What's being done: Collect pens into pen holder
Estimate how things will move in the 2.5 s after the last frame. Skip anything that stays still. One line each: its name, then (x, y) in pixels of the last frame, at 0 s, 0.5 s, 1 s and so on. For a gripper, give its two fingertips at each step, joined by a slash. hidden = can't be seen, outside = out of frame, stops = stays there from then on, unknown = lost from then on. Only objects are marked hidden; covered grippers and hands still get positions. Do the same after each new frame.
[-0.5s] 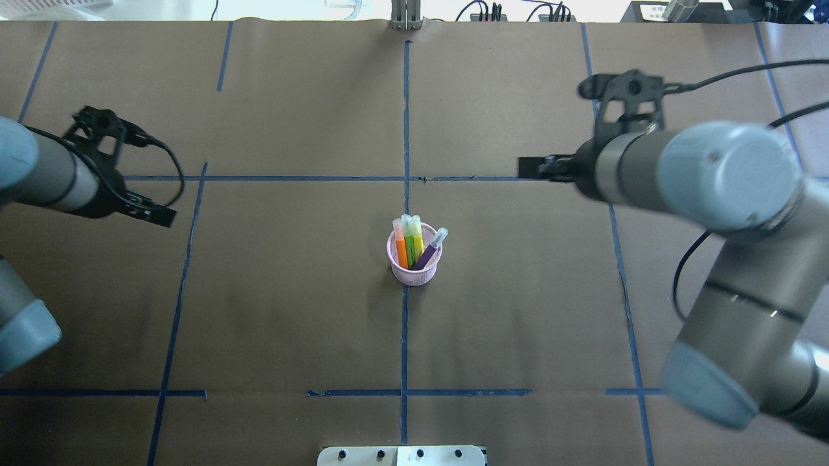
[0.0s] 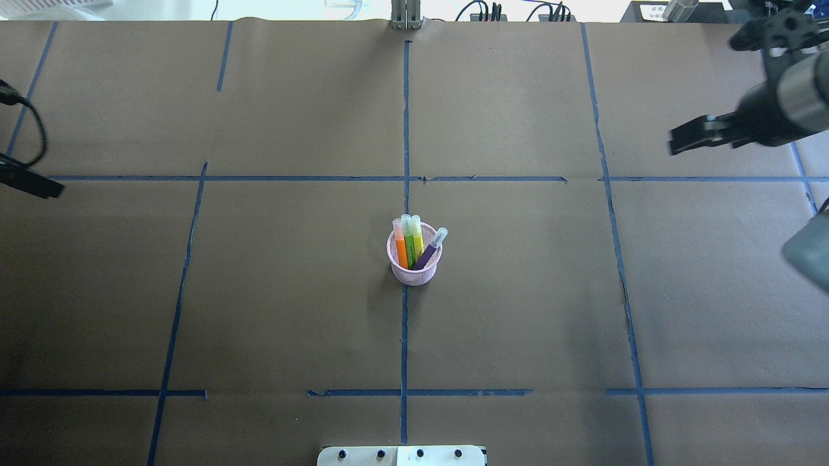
robot's left gripper: (9, 166)/(57, 192) outside outside outside outside outside
robot's right gripper: (674, 149)/(731, 142) (822, 156)/outside outside outside outside outside

